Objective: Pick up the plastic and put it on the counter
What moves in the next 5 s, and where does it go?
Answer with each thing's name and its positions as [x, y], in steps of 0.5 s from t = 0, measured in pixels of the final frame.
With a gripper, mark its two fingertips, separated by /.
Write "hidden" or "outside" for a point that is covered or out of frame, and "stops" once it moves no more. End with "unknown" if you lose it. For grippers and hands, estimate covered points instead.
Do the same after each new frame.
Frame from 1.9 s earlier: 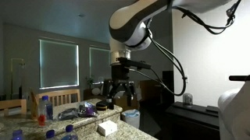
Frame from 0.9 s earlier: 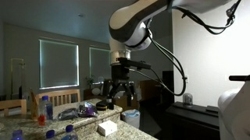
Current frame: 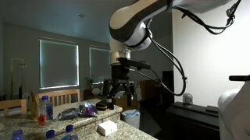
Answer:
gripper: [129, 106]/[112, 109] [129, 106]/[112, 109] [128, 86]/[114, 88] [124, 73]/[111, 73] [117, 83]/[103, 84] [105, 99]/[90, 102] [102, 93]/[89, 96] [102, 92]/[89, 95] [96, 92]/[84, 95] [89, 96]/[77, 101] [97, 102]/[86, 108]

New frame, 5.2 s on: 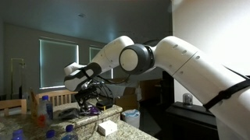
clear plastic bag with purple contents: [89, 110] [89, 109] [89, 109] [89, 109] [89, 109] [90, 109] [93, 109] [95, 109] [95, 109] [93, 108] [92, 108]
gripper: [98, 102]/[87, 108] [93, 98]/[82, 104] [89, 99]/[77, 104] [91, 103]/[80, 109] [91, 101]/[81, 107] [94, 97]/[85, 103] [97, 99]/[89, 106] [96, 102]/[92, 106] [95, 104]/[94, 104] [92, 104]/[92, 104] [93, 100]/[92, 101]

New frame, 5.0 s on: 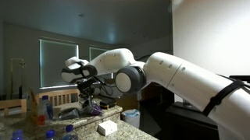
clear plastic bag with purple contents: [92, 108] [93, 107] [94, 106] [94, 104] [95, 104] [96, 106] [96, 108] [100, 109] [104, 113] [104, 113] [107, 119]
gripper: [93, 100]/[92, 101] [96, 96]/[95, 97] [95, 97]/[94, 98] [95, 94]/[95, 95] [98, 92]/[97, 92] [98, 94]/[97, 95] [97, 98]/[97, 98] [103, 98]/[102, 98] [103, 100]/[102, 101] [102, 101]/[101, 102] [107, 105]/[106, 106]

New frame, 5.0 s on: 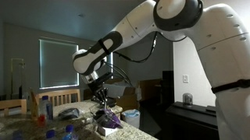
clear plastic bag with purple contents: [107, 119] [114, 116] [120, 117] [126, 121] [130, 122] [133, 124] [135, 127] [136, 130] [138, 133] [141, 136] [141, 136]
gripper: [107, 105]/[106, 106] [117, 102]/[116, 103] [117, 104]/[116, 105] [124, 108]/[124, 108] [133, 108]/[133, 109] [133, 109]/[133, 110] [134, 110]/[133, 111] [136, 113]/[135, 114] [136, 119]/[135, 120] [136, 125]/[135, 126] [137, 123]/[135, 132]

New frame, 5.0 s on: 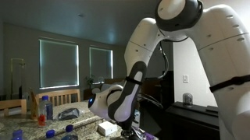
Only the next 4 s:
gripper: [137, 123]/[135, 132] [135, 123]/[131, 138] [132, 130]/outside [130, 128]/outside [123, 124]/[114, 136] [119, 123]/[108, 132] [115, 118]/[101, 123] [113, 115]/[98, 119] [113, 115]/[99, 119]

